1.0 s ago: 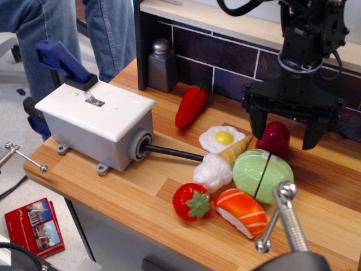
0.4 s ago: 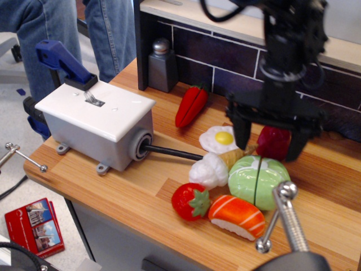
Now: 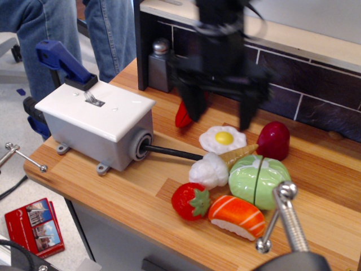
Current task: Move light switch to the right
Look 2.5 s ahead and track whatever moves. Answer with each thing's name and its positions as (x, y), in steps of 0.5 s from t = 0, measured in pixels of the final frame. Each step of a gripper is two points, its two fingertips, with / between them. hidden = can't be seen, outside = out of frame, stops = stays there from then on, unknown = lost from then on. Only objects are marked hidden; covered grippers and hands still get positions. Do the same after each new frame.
black robot gripper: (195, 120)/(244, 129) (137, 106)/(178, 117) (79, 93)/(112, 104) (68, 87)/(100, 98) (72, 102)/(103, 116) (80, 103)/(110, 117)

